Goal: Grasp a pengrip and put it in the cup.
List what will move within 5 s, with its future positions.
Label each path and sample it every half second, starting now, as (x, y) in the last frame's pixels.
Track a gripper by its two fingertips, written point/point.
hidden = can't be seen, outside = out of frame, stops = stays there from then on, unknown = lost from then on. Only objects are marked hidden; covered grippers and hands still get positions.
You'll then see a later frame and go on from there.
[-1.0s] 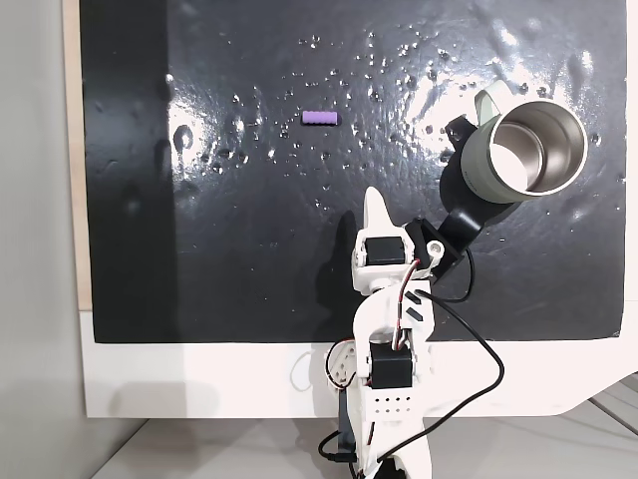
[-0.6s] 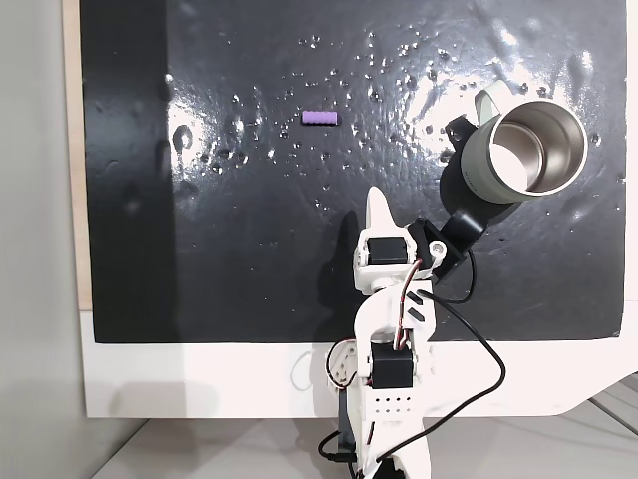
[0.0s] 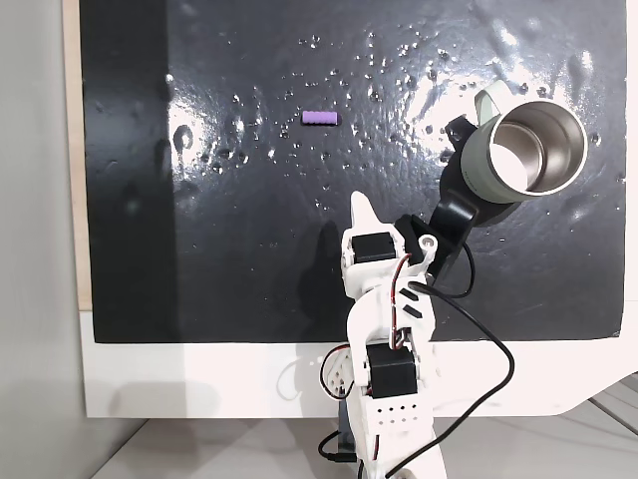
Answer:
purple pen grip: (320, 118) (320, 118) (320, 118) hidden hidden hidden hidden hidden hidden (411, 118) (515, 144)
gripper: (355, 186)/(355, 186) (341, 176)/(359, 173) (335, 151)/(379, 149) (320, 132)/(366, 130) (310, 128)/(351, 125) (316, 129)/(352, 126) (322, 123)/(352, 122) (321, 117)/(323, 117) (329, 90)/(330, 90) (391, 91)/(393, 91) (537, 134)/(539, 135)

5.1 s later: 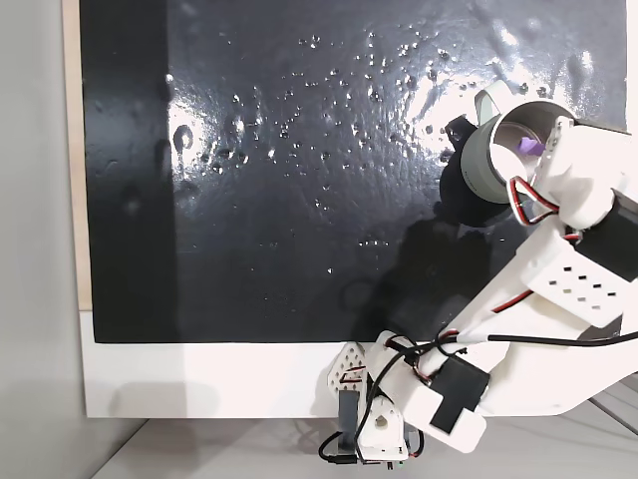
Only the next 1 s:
purple pen grip: (541, 151) (525, 147) (498, 151)
gripper: (551, 132)/(552, 132) (574, 127)/(602, 133) (578, 130)/outside

